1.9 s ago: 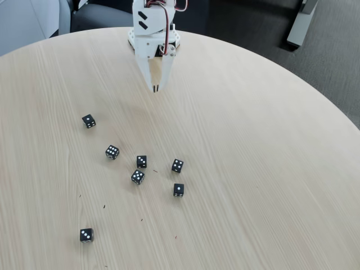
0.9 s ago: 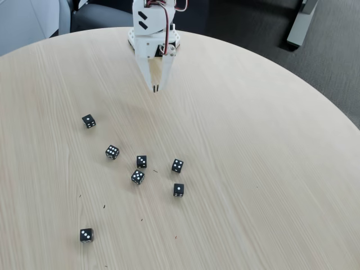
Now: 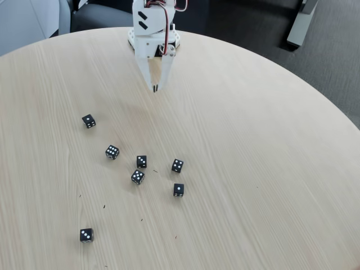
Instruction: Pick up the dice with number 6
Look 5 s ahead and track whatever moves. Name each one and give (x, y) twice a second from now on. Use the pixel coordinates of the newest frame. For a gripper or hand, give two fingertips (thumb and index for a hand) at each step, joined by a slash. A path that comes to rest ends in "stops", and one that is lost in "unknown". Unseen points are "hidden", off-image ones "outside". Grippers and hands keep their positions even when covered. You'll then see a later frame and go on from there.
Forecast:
white robot gripper: (154, 92)/(157, 91) (149, 104)/(156, 106) (144, 117)/(154, 122) (106, 113)/(119, 126) (79, 129)/(95, 147) (82, 125)/(102, 145) (91, 123)/(110, 142) (94, 125)/(116, 141) (96, 127)/(123, 138) (96, 132)/(126, 139) (93, 140)/(121, 147)
human hand: outside outside (344, 267)/(330, 262) (344, 258)/(329, 254) (335, 237)/(317, 233) (338, 250)/(321, 248) (340, 254)/(320, 246) (336, 250)/(316, 241) (332, 248)/(315, 246) (328, 243)/(313, 244) (325, 231)/(310, 233)

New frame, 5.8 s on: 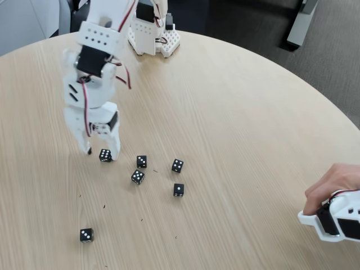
black die showing six: (105, 155) (94, 153) (88, 130) (101, 57) (144, 40) (152, 73) (154, 92) (154, 87) stops
white robot gripper: (89, 154)/(114, 159) (87, 153)/(101, 158) (83, 131)/(94, 136) (95, 61)/(108, 63) (137, 45)/(153, 45) (145, 77)/(160, 76) (148, 96)/(161, 94) (148, 91)/(161, 90) stops
human hand: (321, 211)/(306, 215) (326, 218)/(315, 216) (325, 234)/(318, 222) outside outside outside outside outside outside outside outside

